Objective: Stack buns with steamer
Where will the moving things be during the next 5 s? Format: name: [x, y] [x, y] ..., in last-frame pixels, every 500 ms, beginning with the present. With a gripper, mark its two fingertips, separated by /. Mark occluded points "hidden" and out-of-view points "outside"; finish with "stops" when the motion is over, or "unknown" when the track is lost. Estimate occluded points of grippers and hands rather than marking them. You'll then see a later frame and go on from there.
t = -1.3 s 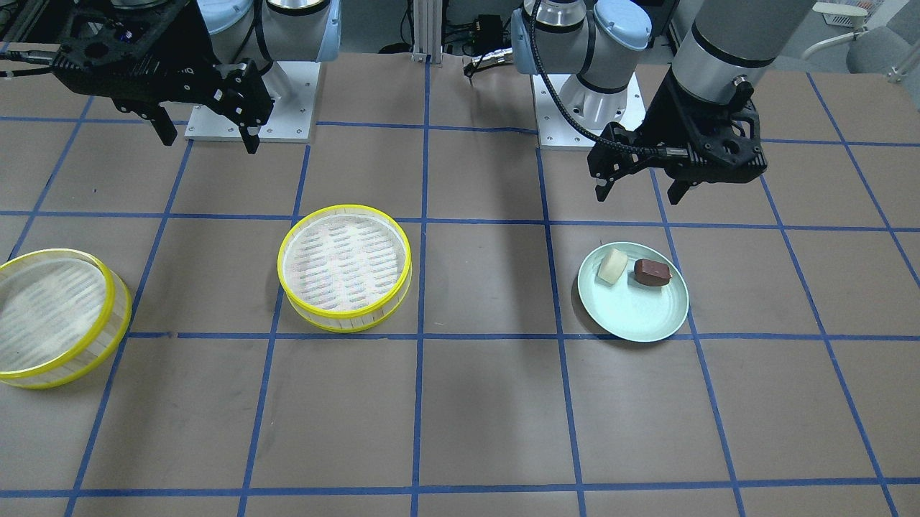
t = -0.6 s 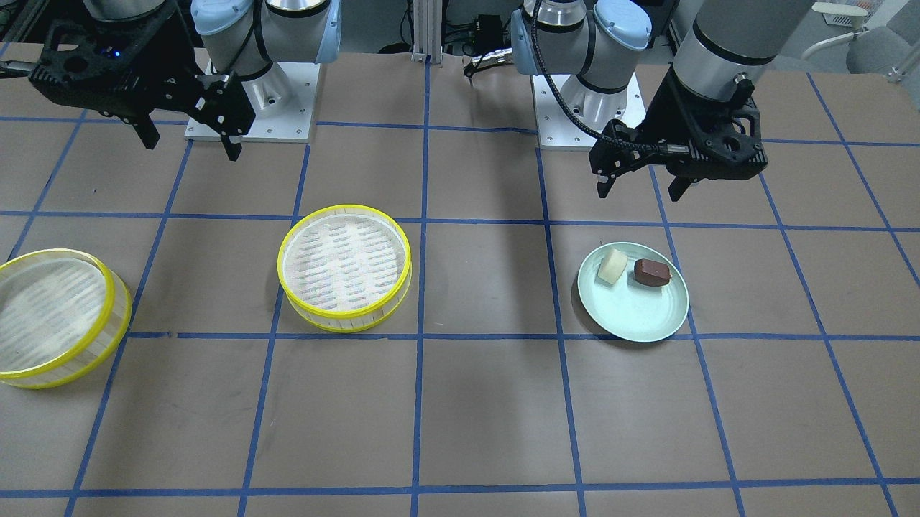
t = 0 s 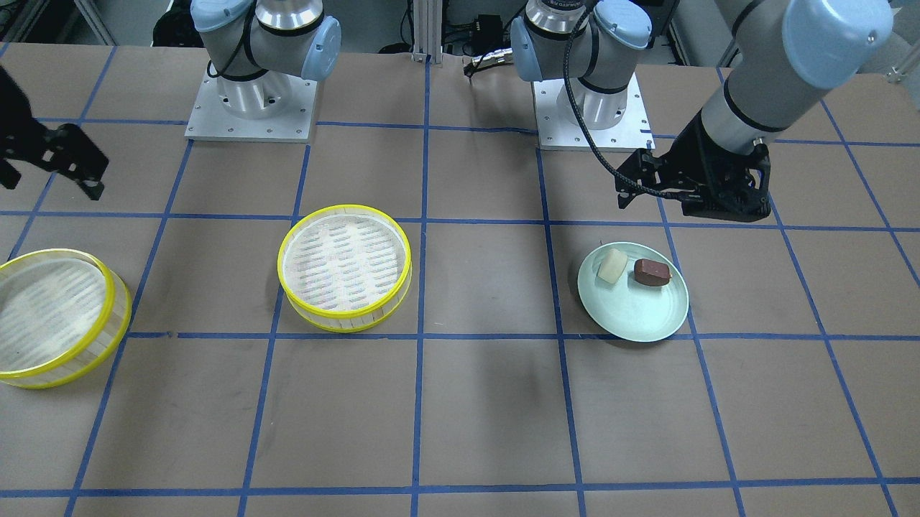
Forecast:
yellow-rimmed steamer tray: [53, 317] [53, 317] [53, 317] [53, 317] [56, 301] [58, 283] [84, 270] [122, 259] [156, 249] [165, 246] [174, 243]
white bun: [612, 267] [612, 267] [612, 267] [612, 267] [612, 267] [612, 267] [579, 266] [529, 263] [480, 261] [443, 261] [407, 260]
robot's left gripper: [679, 210]/[621, 204] [668, 243]/[617, 226] [645, 258]/[603, 235] [633, 271]/[594, 248] [629, 278]/[591, 256] [624, 272]/[607, 262] [618, 277]/[614, 274] [591, 278]/[588, 277] [477, 257]/[473, 256] [392, 245]/[389, 244] [387, 248]/[384, 248]
robot's right gripper: [102, 194]/[25, 184] [2, 268]/outside outside outside outside outside outside [41, 276]/[35, 277] [87, 247]/[82, 247] [95, 240]/[89, 240] [99, 240]/[93, 240]

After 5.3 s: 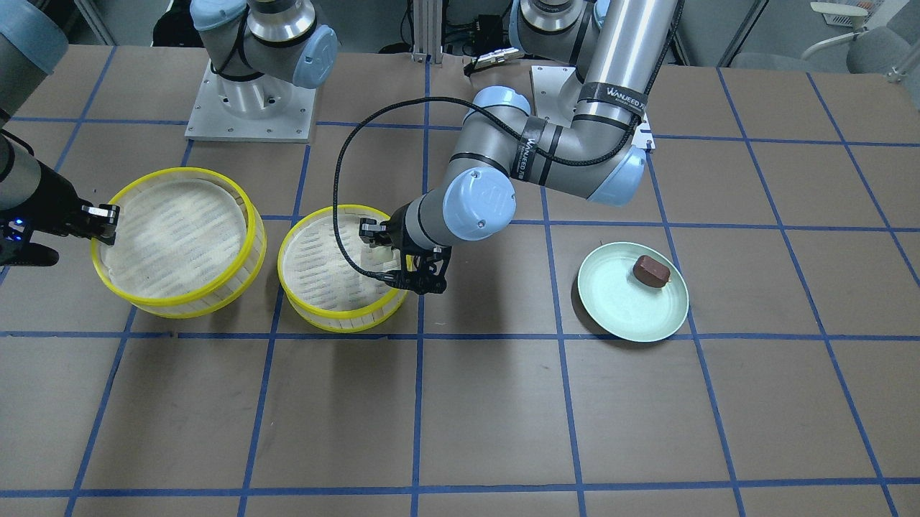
yellow-rimmed steamer tray: [180, 241] [191, 244] [203, 247] [215, 250] [277, 243] [307, 241] [326, 242] [334, 245] [341, 249] stops
robot's left gripper: [384, 244]/[375, 243] [410, 255]/[364, 247] [411, 254]/[361, 248] [464, 276]/[410, 276] [616, 286]/[558, 286] [700, 278]/[646, 267] [682, 276]/[637, 260] [673, 287]/[631, 270] [668, 291]/[626, 274] [663, 288]/[627, 273] [645, 283]/[640, 281]
robot's right gripper: [113, 239]/[108, 239] [131, 241]/[126, 241] [135, 241]/[129, 240] [147, 242]/[142, 242] [212, 239]/[207, 239] [249, 239]/[244, 239] [262, 241]/[257, 241] [263, 245]/[258, 245] [278, 247]/[274, 247] stops

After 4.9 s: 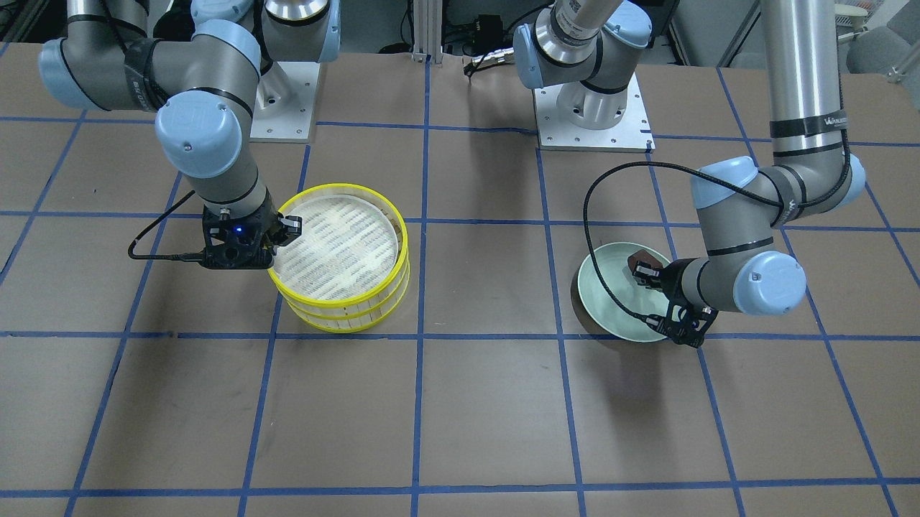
brown bun: [644, 264] [641, 264] [637, 264] [613, 254] [565, 233] [518, 212] [439, 202] [392, 207] [374, 232] [365, 265] [365, 266]
robot's left gripper: [647, 283]/[638, 279] [634, 290]/[632, 289] [637, 292]/[635, 291] [633, 271]/[631, 271] [584, 249]/[582, 248] [529, 228]/[527, 227] [452, 216]/[450, 215] [401, 222]/[399, 222] [374, 227]/[371, 227] [388, 229]/[354, 225] [455, 243]/[397, 238]
robot's right gripper: [274, 249]/[269, 249] [274, 250]/[267, 250] [289, 253]/[244, 253] [284, 250]/[255, 250] [271, 249]/[266, 249] [271, 252]/[266, 253] [272, 255]/[267, 256] [272, 255]/[268, 256] [272, 254]/[267, 254] [289, 249]/[253, 253] [288, 251]/[228, 255]

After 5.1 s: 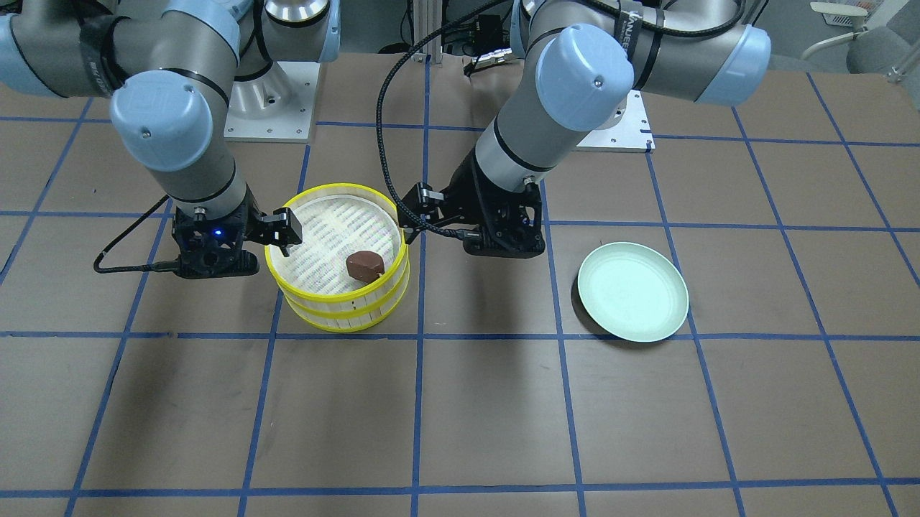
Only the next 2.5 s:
robot's left gripper: [469, 242]/[410, 238] [602, 216]/[535, 212] [703, 167]/[629, 165] [722, 156]/[648, 157] [713, 158]/[640, 159] [710, 161]/[637, 161]
robot's right gripper: [285, 250]/[223, 254] [262, 213]/[189, 212] [244, 183]/[165, 178] [246, 172]/[177, 165] stops

